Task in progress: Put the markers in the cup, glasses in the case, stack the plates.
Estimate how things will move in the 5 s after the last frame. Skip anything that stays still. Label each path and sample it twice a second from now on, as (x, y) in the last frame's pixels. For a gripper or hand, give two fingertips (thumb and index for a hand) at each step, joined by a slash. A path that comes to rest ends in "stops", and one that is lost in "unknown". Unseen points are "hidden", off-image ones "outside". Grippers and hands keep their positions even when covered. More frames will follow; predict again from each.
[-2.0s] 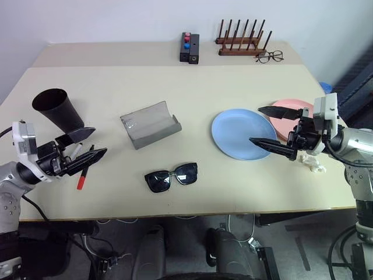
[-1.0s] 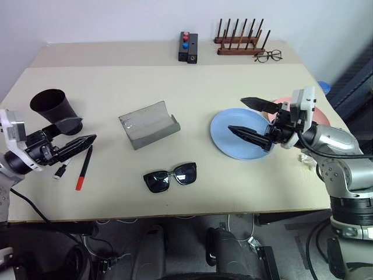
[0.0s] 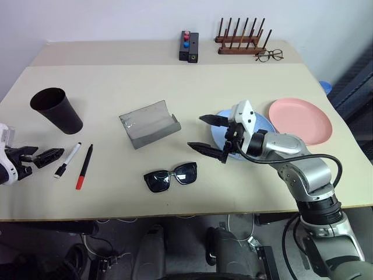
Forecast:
white marker with black cap: (68, 160) (68, 160) (68, 160) (66, 159) (63, 158) (53, 128) (38, 65) (13, 51) (13, 57) (27, 73) (40, 86)
left gripper: (38, 148)/(64, 150) (59, 152)/(81, 155) (61, 153)/(81, 159) (70, 155)/(72, 157) (66, 153)/(69, 156) (54, 124)/(58, 127) (36, 62)/(41, 65) (7, 43)/(13, 44) (8, 53)/(13, 53) (23, 70)/(28, 70) (21, 76)/(37, 76)
right gripper: (199, 117)/(187, 143) (207, 116)/(195, 141) (214, 117)/(201, 141) (217, 116)/(203, 139) (217, 116)/(204, 139) (217, 114)/(205, 138) (217, 111)/(205, 136) (215, 97)/(202, 120) (217, 86)/(202, 108) stops

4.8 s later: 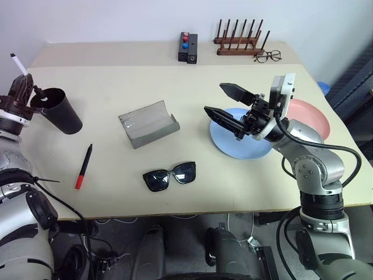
white marker with black cap: (29, 77) (57, 99) hidden hidden hidden hidden hidden hidden hidden hidden hidden
black marker with red cap: (85, 167) (85, 167) (85, 167) (85, 167) (85, 167) (85, 167) (89, 164) (95, 155) (73, 126) (46, 93) (18, 60)
left gripper: (24, 75)/(30, 74) (16, 78)/(47, 79) (47, 98)/(74, 99) (75, 131)/(98, 130) (89, 143)/(107, 146) (93, 144)/(106, 151) (96, 147)/(100, 152) (101, 138)/(103, 141) (74, 110)/(77, 112) (39, 77)/(44, 78) (4, 45)/(10, 45)
right gripper: (219, 85)/(204, 107) (220, 85)/(204, 108) (224, 96)/(213, 121) (227, 105)/(220, 132) (226, 106)/(218, 133) (226, 107)/(217, 133) (227, 107)/(217, 133) (228, 106)/(217, 131) (226, 102)/(215, 127) (224, 97)/(213, 121) (222, 92)/(210, 116)

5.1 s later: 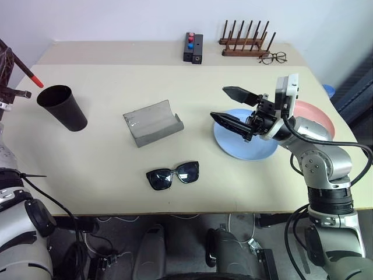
gray glasses case: (150, 125) (150, 125) (150, 125) (150, 125) (150, 125) (154, 121) (153, 124) (157, 132) (164, 133) stops
left gripper: (5, 47)/(10, 48) (14, 64)/(31, 64) (21, 68)/(48, 69) (105, 86)/(122, 99) (156, 113)/(168, 127) (169, 125)/(175, 132) (170, 131)/(172, 134) (167, 145)/(169, 148) (175, 147)/(176, 150) (178, 143)/(180, 146) (172, 133)/(172, 144)
right gripper: (222, 89)/(210, 113) (223, 89)/(211, 113) (224, 89)/(211, 114) (241, 93)/(227, 118) (249, 97)/(233, 120) (250, 96)/(234, 120) (250, 95)/(233, 118) (248, 97)/(232, 121) (248, 96)/(233, 121) (246, 110)/(233, 135) (245, 109)/(231, 135)

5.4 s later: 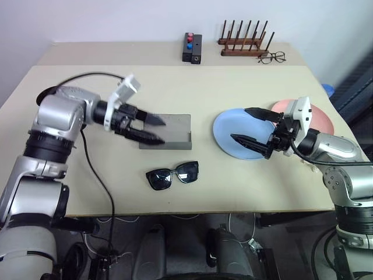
black sunglasses: (171, 176) (171, 176) (171, 176) (175, 177) (176, 158) (166, 134) (166, 126) (166, 124) (166, 131) (166, 136) (167, 140)
left gripper: (166, 124)/(166, 142) (176, 159)/(175, 180) (179, 166)/(181, 180) (180, 172)/(181, 178) (179, 153)/(180, 158) (169, 130)/(171, 135) (171, 123)/(172, 127) (170, 122)/(171, 127) (168, 129)/(168, 135) (170, 135)/(171, 140) (172, 138)/(172, 145)
human hand: outside outside outside outside outside outside outside outside outside (341, 97)/(338, 104) (326, 79)/(323, 83)

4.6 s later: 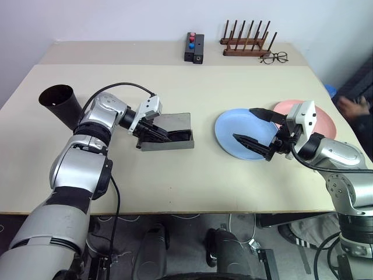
gray glasses case: (167, 132) (167, 136) (166, 142) (166, 143) (166, 143) (166, 143) (167, 144) (168, 151) (167, 166) stops
black sunglasses: (166, 136) (167, 141) (167, 146) (167, 148) (167, 148) (167, 148) (167, 149) (168, 152) hidden hidden hidden
left gripper: (171, 136)/(172, 141) (173, 139)/(173, 146) (173, 129)/(172, 145) (174, 102)/(175, 124) (160, 91)/(161, 101) (159, 109)/(160, 111) (163, 122)/(165, 124) (169, 133)/(170, 136) (172, 146)/(174, 150) (177, 119)/(178, 125) (180, 95)/(180, 111)
right gripper: (249, 110)/(233, 135) (249, 108)/(233, 133) (249, 106)/(232, 131) (246, 110)/(230, 134) (244, 112)/(230, 138) (244, 119)/(230, 144) (245, 120)/(231, 145) (246, 119)/(231, 144) (247, 117)/(231, 142) (255, 115)/(238, 138) (292, 114)/(271, 134)
human hand: (341, 97)/(338, 104) (322, 74)/(319, 78) (322, 77)/(320, 81) outside outside outside outside outside outside outside outside

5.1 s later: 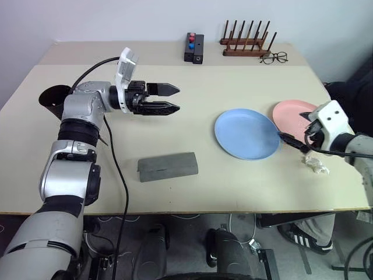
pink plate: (301, 121) (301, 121) (311, 121) (308, 107) (254, 117) (248, 132) stops
crumpled white tissue: (314, 164) (314, 164) (314, 164) (314, 164) (314, 164) hidden (314, 164) (313, 163) (288, 156) (230, 140) (230, 140)
left gripper: (180, 90)/(180, 108) (185, 100)/(182, 119) (182, 113)/(180, 129) (175, 99)/(178, 117) (162, 102)/(167, 122) (162, 109)/(166, 129) (174, 123)/(176, 144) (187, 136)/(188, 159) (181, 134)/(185, 156) (164, 124)/(173, 145) (146, 119)/(154, 141)
right gripper: (299, 114)/(277, 133) (311, 135)/(295, 145) (298, 136)/(294, 139) (294, 120)/(290, 123) (251, 130)/(246, 136) (253, 136)/(247, 147) (300, 134)/(284, 148) (318, 156)/(307, 164) (295, 152)/(290, 157) (247, 130)/(234, 141) (258, 108)/(244, 131)

